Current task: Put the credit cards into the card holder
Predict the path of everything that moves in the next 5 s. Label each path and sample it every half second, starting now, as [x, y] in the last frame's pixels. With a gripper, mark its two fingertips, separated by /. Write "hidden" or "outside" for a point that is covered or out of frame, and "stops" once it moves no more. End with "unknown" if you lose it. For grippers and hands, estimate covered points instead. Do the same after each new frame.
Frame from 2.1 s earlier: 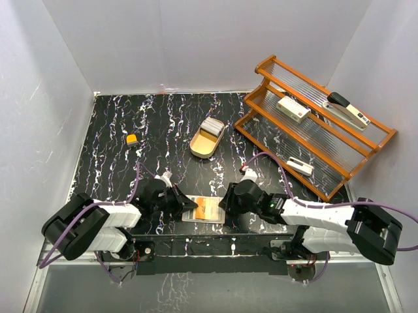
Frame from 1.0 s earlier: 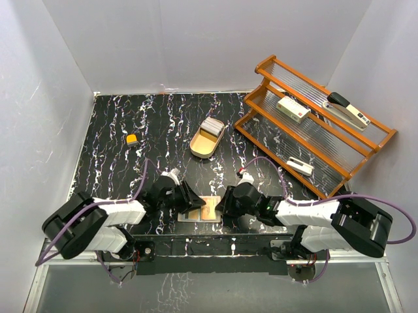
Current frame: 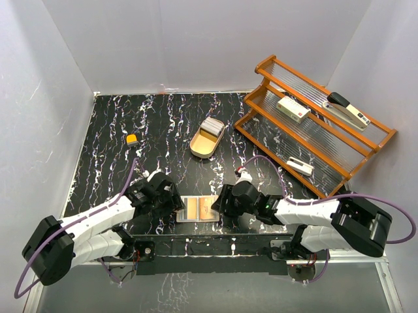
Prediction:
beige card holder: [198, 209] [199, 208] [201, 208] [204, 208] [204, 208] stops
robot's left gripper: [170, 212]/[184, 206] [177, 211]/[179, 210] [184, 209]/[186, 209] [193, 209]/[195, 208] [193, 212]/[195, 210] [187, 214]/[190, 212] [185, 208]/[190, 205] [184, 210]/[192, 207] [181, 209]/[186, 207] [181, 210]/[187, 207] [188, 213]/[193, 210]
robot's right gripper: [212, 206]/[222, 208] [210, 207]/[220, 209] [208, 204]/[218, 205] [202, 207]/[211, 207] [205, 207]/[211, 207] [204, 207]/[209, 206] [204, 207]/[209, 206] [204, 207]/[210, 206] [205, 207]/[211, 205] [207, 204]/[213, 202] [207, 204]/[213, 202]

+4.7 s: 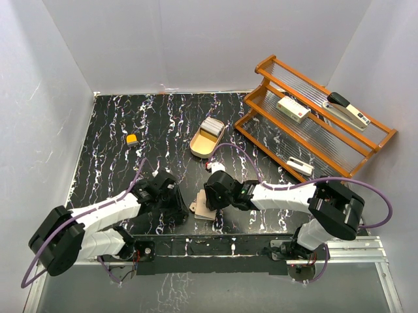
robot's left gripper: [182, 213]/[188, 211] [188, 211]/[193, 209] [182, 208]/[189, 206] [187, 207]/[196, 204] [186, 208]/[191, 206] [186, 208]/[191, 206] [185, 207]/[189, 205] [179, 210]/[184, 207] [188, 211]/[193, 208] [188, 210]/[191, 209] [188, 207]/[190, 206]
robot's right gripper: [207, 204]/[213, 202] [207, 204]/[213, 202] [207, 205]/[213, 202] [207, 205]/[213, 202] [207, 204]/[214, 202] [200, 201]/[210, 198] stops

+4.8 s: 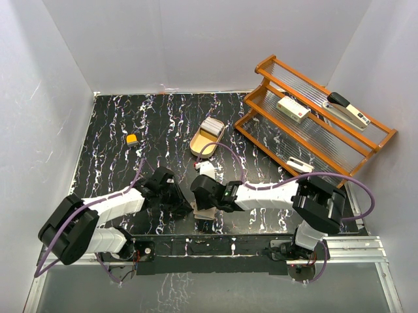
robot's left gripper: [188, 208]/[190, 207] [182, 204]/[184, 203] [187, 204]/[189, 202] [193, 206]/[195, 204] [193, 207]/[195, 204] [187, 193]/[191, 189] [189, 202]/[192, 200] [191, 205]/[193, 203] [192, 205]/[193, 204] [190, 201]/[193, 198] [191, 205]/[192, 203]
robot's right gripper: [198, 202]/[206, 199] [199, 203]/[207, 200] [199, 204]/[207, 201] [208, 207]/[214, 205] [209, 205]/[214, 204] [206, 205]/[211, 202] [202, 204]/[209, 201] [197, 204]/[206, 204] stops

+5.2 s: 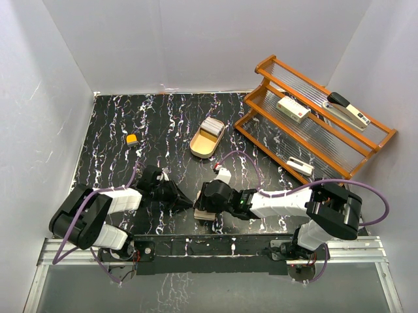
robot's right gripper: [195, 204]/[204, 205] [198, 203]/[208, 204] [196, 203]/[205, 204] [195, 201]/[203, 203] [197, 199]/[205, 201] [202, 201]/[210, 203] stops

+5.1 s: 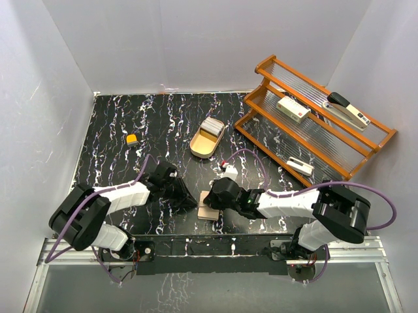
robot's left gripper: [195, 204]/[196, 202] [201, 194]/[205, 191] [203, 196]/[206, 194] [202, 195]/[205, 194] [202, 195]/[204, 194] [196, 195]/[200, 193] [201, 202]/[202, 201] [207, 203]/[208, 202] stops

